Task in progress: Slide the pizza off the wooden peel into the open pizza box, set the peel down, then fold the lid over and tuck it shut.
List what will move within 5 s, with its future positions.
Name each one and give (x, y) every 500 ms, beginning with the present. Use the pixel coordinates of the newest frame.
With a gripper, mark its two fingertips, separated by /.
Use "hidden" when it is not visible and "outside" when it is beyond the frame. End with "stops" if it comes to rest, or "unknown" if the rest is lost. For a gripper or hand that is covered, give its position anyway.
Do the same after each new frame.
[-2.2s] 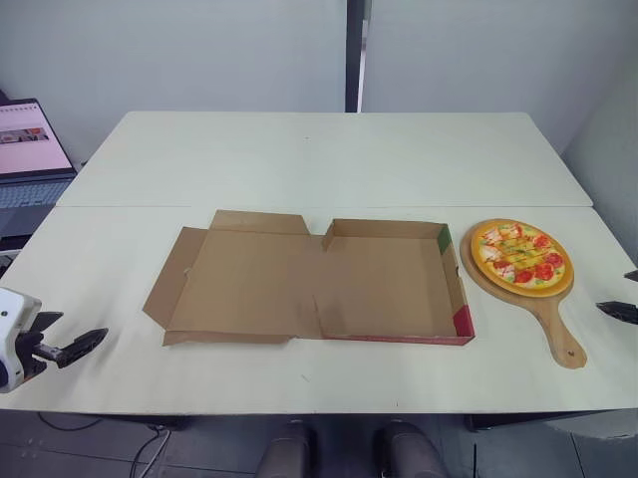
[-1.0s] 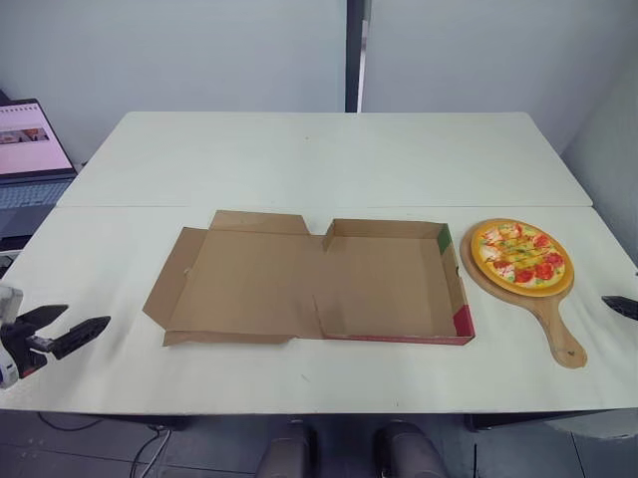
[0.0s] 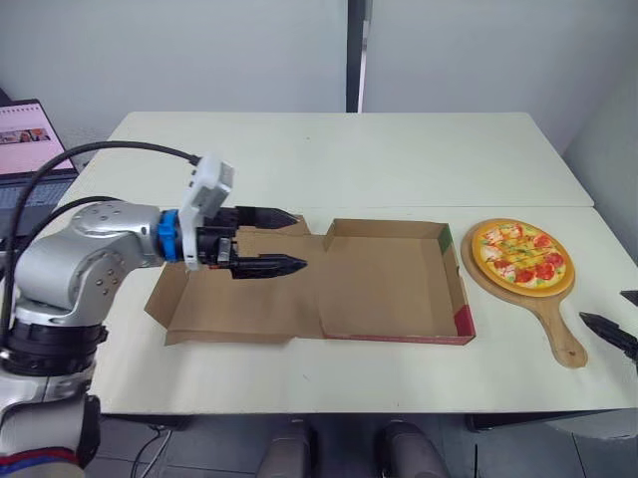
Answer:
pizza: (522, 257) (522, 257) (522, 257) (522, 257) (517, 255) (522, 248) (530, 241) (518, 231) (476, 217) (435, 202) (422, 206)
wooden pizza peel: (522, 277) (522, 277) (522, 277) (522, 277) (519, 274) (524, 268) (532, 262) (521, 251) (482, 233) (442, 216) (434, 214)
left gripper: (298, 221)/(307, 263) (346, 230)/(349, 277) (365, 231)/(366, 282) (376, 232)/(375, 286) (373, 232)/(372, 287) (365, 227)/(366, 280) (356, 221)/(358, 272) (339, 218)/(342, 268) (311, 220)/(314, 272) (283, 223)/(287, 275) (269, 228)/(273, 280)
right gripper: (620, 293)/(579, 314) (602, 303)/(561, 323) (582, 302)/(541, 323) (564, 299)/(524, 320) (549, 308)/(534, 316) (553, 305)/(544, 310) (560, 299)/(553, 303) (555, 286)/(547, 292) (528, 261)/(519, 273) (502, 236)/(491, 255) (494, 229)/(485, 250)

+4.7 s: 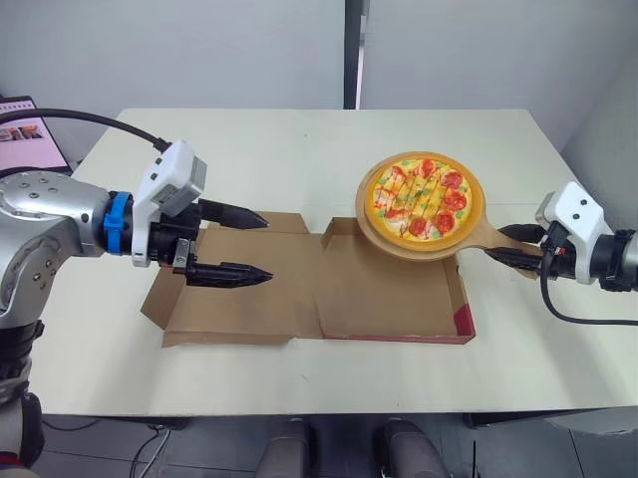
pizza: (424, 200) (421, 210) (418, 220) (396, 262) (378, 295) stops
wooden pizza peel: (434, 213) (434, 214) (437, 215) (472, 190) (509, 179) (544, 222) (550, 250) (535, 259) (525, 264) stops
left gripper: (269, 224)/(273, 276) (268, 231)/(273, 283) (273, 231)/(277, 283) (277, 233)/(282, 284) (284, 234)/(289, 285) (307, 226)/(311, 281) (334, 217)/(342, 272) (330, 219)/(342, 272) (285, 237)/(304, 273) (211, 269)/(234, 287) (191, 292)/(202, 317)
right gripper: (494, 231)/(483, 251) (494, 228)/(485, 249) (498, 227)/(490, 249) (535, 205)/(525, 227) (571, 200)/(557, 220) (595, 260)/(576, 272) (595, 287)/(574, 295) (607, 282)/(572, 296) (545, 246)/(515, 277) (432, 199)/(424, 251) (405, 207)/(403, 259)

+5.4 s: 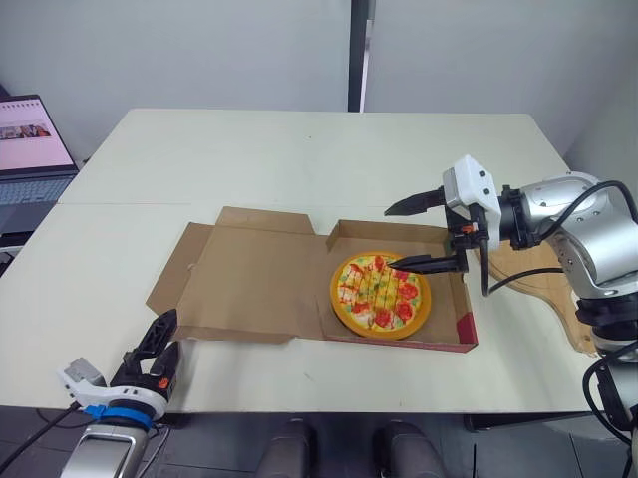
pizza: (378, 295) (378, 295) (378, 294) (378, 291) (378, 288) (367, 287) (357, 286) (340, 275) stops
cardboard pizza box: (311, 282) (309, 280) (309, 275) (312, 260) (315, 246) (332, 242) (349, 238) (356, 237) (356, 231) stops
left gripper: (174, 310)/(177, 342) (186, 315)/(188, 332) (197, 314)/(199, 319) (210, 287)/(212, 292) (222, 260)/(224, 264) (244, 228)/(246, 232) (265, 196)/(268, 200) (281, 176)/(284, 180) (280, 165)/(282, 169) stops
right gripper: (384, 213)/(387, 265) (385, 213)/(388, 264) (392, 214)/(395, 262) (421, 221)/(425, 250) (451, 229)/(455, 239) (452, 249)/(455, 258) (453, 269)/(456, 278) (436, 291)/(437, 300) (447, 252)/(441, 265) (449, 171)/(419, 191) (439, 170)/(426, 178)

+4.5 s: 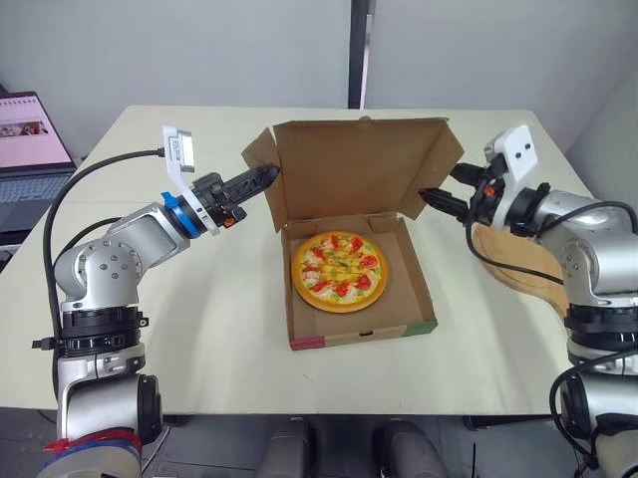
pizza: (339, 271) (341, 271) (355, 269) (367, 270) (365, 274) (364, 274) (361, 276) stops
cardboard pizza box: (355, 228) (356, 227) (375, 222) (392, 225) (387, 244) (383, 264) (378, 282) stops
left gripper: (277, 165)/(279, 169) (279, 162)/(281, 166) (301, 157)/(304, 161) (321, 159)/(323, 163) (316, 178)/(319, 182) (310, 204)/(313, 209) (300, 232)/(303, 237) (299, 242)/(302, 247) (300, 242)/(303, 247) (299, 241)/(302, 246) (286, 248)/(301, 260)
right gripper: (449, 171)/(419, 191) (439, 170)/(426, 178) (453, 171)/(448, 174) (469, 180)/(465, 183) (463, 203)/(460, 206) (459, 231)/(456, 235) (458, 260)/(454, 265) (458, 271)/(435, 294) (497, 273)/(474, 293) (464, 228)/(457, 235) (438, 226)/(435, 230)

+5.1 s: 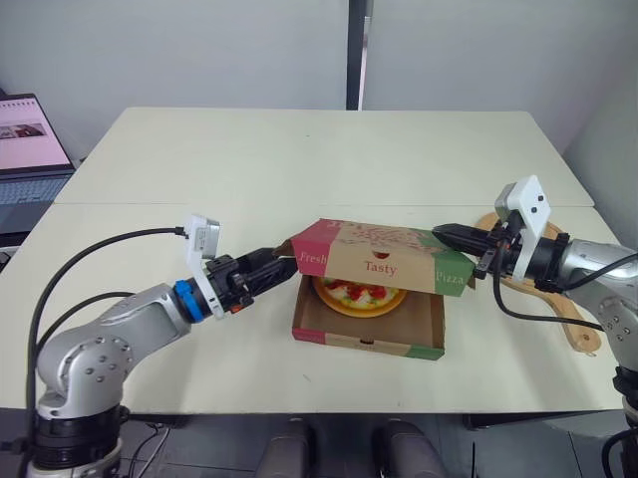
left gripper: (282, 250)/(301, 263) (256, 211)/(271, 234) (325, 246)/(327, 265) (326, 252)/(328, 264) (328, 259)/(330, 263) (331, 266)/(333, 270) (333, 266)/(335, 270) (338, 271)/(340, 275) (347, 280)/(349, 284) (354, 288)/(355, 292) (354, 289)/(355, 293)
right gripper: (435, 228)/(432, 232) (427, 240)/(424, 245) (423, 257)/(420, 261) (438, 278)/(436, 285) (454, 299)/(453, 310) (449, 308)/(448, 318) (487, 296)/(477, 313) (491, 285)/(475, 317) (454, 286)/(439, 331) (432, 287)/(417, 339) (459, 291)/(441, 334)

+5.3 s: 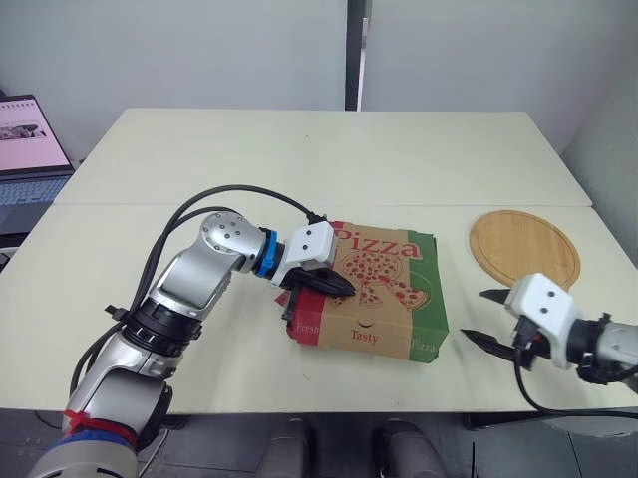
cardboard pizza box: (367, 290) (364, 290) (361, 290) (361, 291) (361, 290) (356, 285) (353, 281) stops
right gripper: (478, 294)/(460, 331) (455, 304)/(446, 325) (437, 316)/(436, 323) (428, 313)/(421, 339) (415, 294)/(400, 348) (412, 273)/(393, 325) (408, 262)/(388, 312) (402, 286)/(389, 341) (399, 274)/(386, 325) stops

